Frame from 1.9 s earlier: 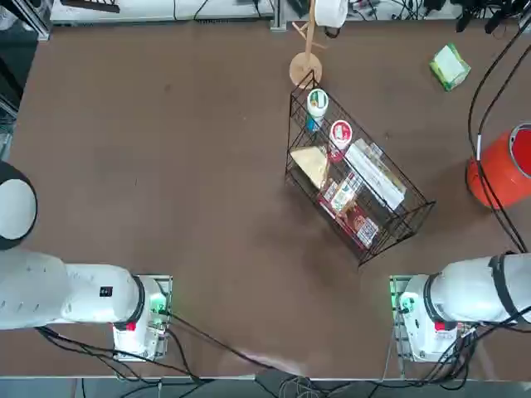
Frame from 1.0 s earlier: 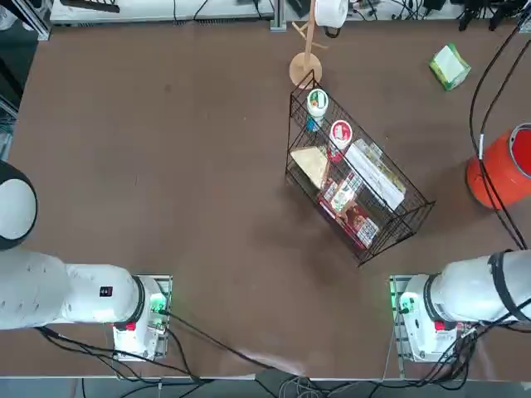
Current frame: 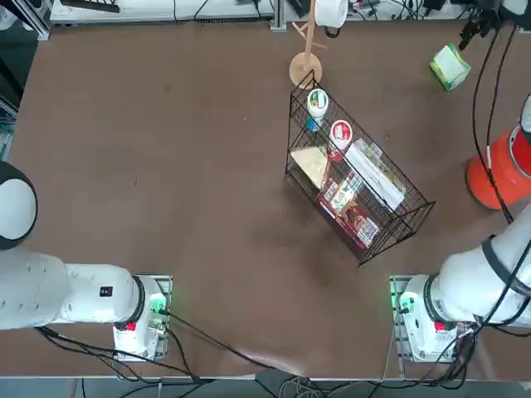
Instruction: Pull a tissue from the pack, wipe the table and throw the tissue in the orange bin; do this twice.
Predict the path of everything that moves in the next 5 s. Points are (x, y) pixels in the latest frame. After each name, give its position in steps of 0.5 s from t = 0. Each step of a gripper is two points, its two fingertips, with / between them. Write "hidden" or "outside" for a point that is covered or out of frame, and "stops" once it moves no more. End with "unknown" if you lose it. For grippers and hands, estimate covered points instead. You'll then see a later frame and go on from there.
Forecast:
white tissue: (449, 63) (449, 63) (449, 63) (449, 63) (450, 63) (450, 62) (455, 55) (462, 44) (451, 48) (423, 75) (408, 96)
right gripper: (460, 49)/(482, 36) (456, 56)/(475, 43) (452, 64)/(467, 49) (449, 69)/(461, 55) (450, 68)/(458, 59) (451, 67)/(455, 63) (456, 59)/(458, 56) (464, 40)/(466, 39) (451, 45)/(454, 44) (425, 65)/(427, 65) (410, 86)/(412, 86)

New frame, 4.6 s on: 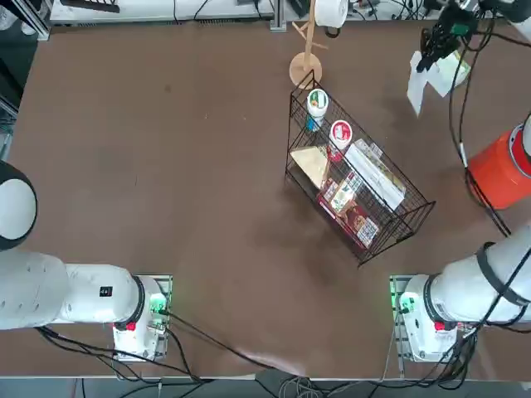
white tissue: (417, 82) (405, 101) (394, 120) (391, 131) (397, 133) (395, 135) (390, 139) (388, 143) (389, 145) (390, 141) (398, 131)
right gripper: (418, 70)/(421, 70) (407, 91)/(410, 91) (396, 112)/(399, 112) (393, 125)/(396, 126) (405, 128)/(407, 129) (399, 131)/(402, 132) (390, 135)/(392, 136) (386, 139)/(388, 140) (386, 142)/(388, 143) (386, 136)/(388, 137) (398, 122)/(400, 123)

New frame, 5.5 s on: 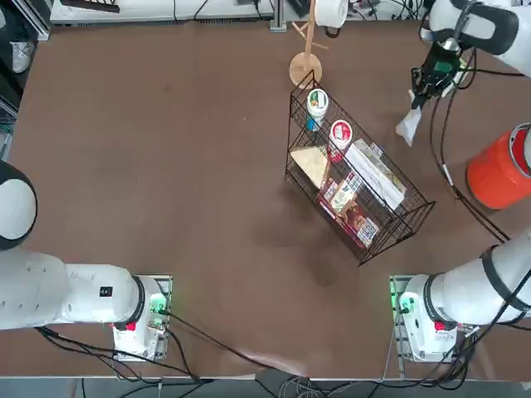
white tissue: (410, 121) (451, 116) (498, 117) (522, 125) (525, 133) (525, 143) (528, 150) hidden hidden hidden hidden
right gripper: (413, 108)/(416, 109) (456, 104)/(458, 104) (506, 103)/(507, 104) (529, 106)/(529, 107) (529, 112)/(529, 112) (529, 122)/(529, 123) (529, 135)/(529, 136) (528, 140)/(529, 142) (526, 130)/(529, 133) (512, 91)/(524, 85) (481, 71)/(491, 56)

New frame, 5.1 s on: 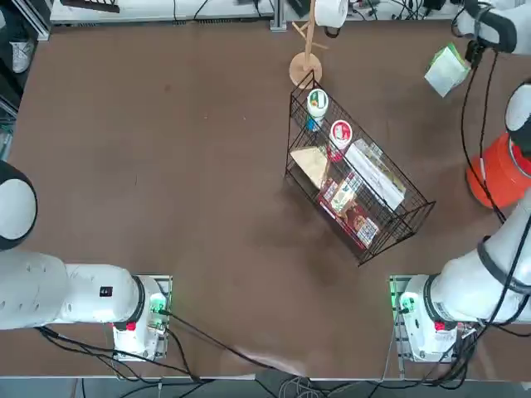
white tissue: (445, 72) (445, 72) (445, 72) (445, 72) (447, 71) (453, 65) (459, 60) (463, 55) (461, 51) (459, 47) (431, 61)
right gripper: (472, 68)/(481, 51) (456, 71)/(463, 53) (445, 73)/(449, 55) (445, 73)/(449, 58) (449, 66)/(451, 62) (456, 60)/(457, 57) (462, 54)/(464, 51) (467, 49)/(469, 47) (466, 47)/(468, 46) (465, 45)/(467, 44) (436, 56)/(439, 56)

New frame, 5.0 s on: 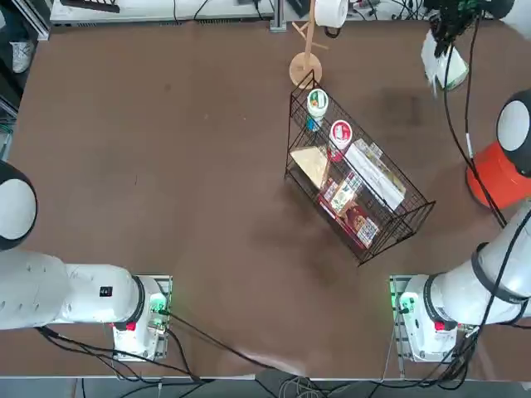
white tissue: (431, 61) (411, 84) (389, 101) (386, 119) (385, 129) stops
right gripper: (436, 56)/(439, 56) (415, 74)/(417, 74) (392, 92)/(395, 93) (392, 114)/(395, 115) (392, 129)/(394, 129) (390, 135)/(392, 136) (386, 135)/(388, 136) (382, 135)/(384, 136) (382, 135)/(384, 136) (385, 135)/(387, 136) (388, 135)/(391, 136)

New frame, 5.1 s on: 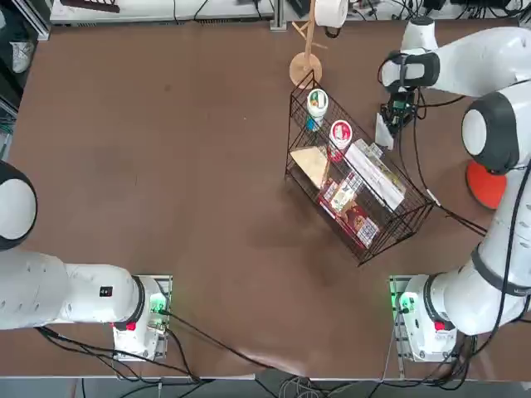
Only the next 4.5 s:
white tissue: (384, 133) (380, 129) (390, 123) (418, 117) (464, 114) hidden hidden hidden hidden hidden
right gripper: (389, 135)/(392, 136) (385, 129)/(388, 130) (396, 118)/(398, 119) (424, 109)/(426, 110) (471, 104)/(474, 104) (496, 106)/(497, 106) (511, 111)/(512, 111) (527, 115)/(527, 115) (529, 126)/(529, 126) (525, 138)/(529, 137)

